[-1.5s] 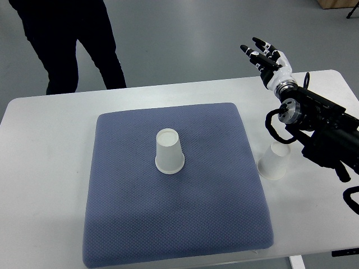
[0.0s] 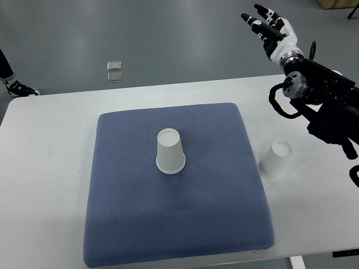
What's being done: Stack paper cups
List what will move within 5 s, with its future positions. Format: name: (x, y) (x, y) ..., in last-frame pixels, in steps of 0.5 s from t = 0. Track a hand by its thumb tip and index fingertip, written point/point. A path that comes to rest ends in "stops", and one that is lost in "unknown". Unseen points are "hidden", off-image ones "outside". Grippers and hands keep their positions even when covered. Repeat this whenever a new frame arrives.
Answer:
white and black robot hand: (254, 24)/(242, 15) (265, 58)/(250, 48) (277, 92)/(257, 80) (288, 127)/(264, 113) (296, 143)/(274, 130) (295, 148)/(274, 134) (288, 153)/(268, 138) (285, 160)/(264, 146) (282, 164)/(263, 150) (282, 170)/(263, 156) (282, 168)/(266, 157)

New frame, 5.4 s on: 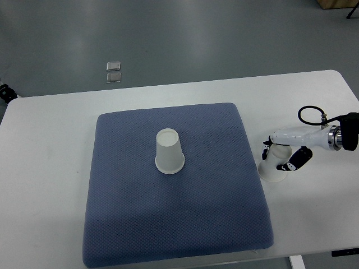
white paper cup: (274, 163) (277, 144) (270, 109) (223, 99) (174, 116) (168, 119) (171, 124) (173, 125) (169, 148) stops
white and black robot hand: (277, 168)/(264, 159) (280, 150)/(267, 142) (274, 115)/(259, 107) (229, 104)/(212, 97) (180, 122)/(160, 118) (172, 124)/(153, 120) (174, 129)/(156, 125) (177, 131)/(159, 127) (182, 141)/(153, 134) (184, 132)/(156, 124) (218, 93)/(194, 86)

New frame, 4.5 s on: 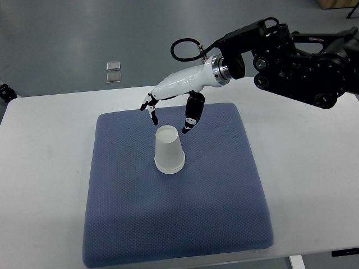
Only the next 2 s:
white and black robot hand: (184, 132)/(156, 124) (218, 93)/(194, 86) (252, 53)/(232, 48) (277, 24)/(260, 20) (267, 40)/(252, 34)

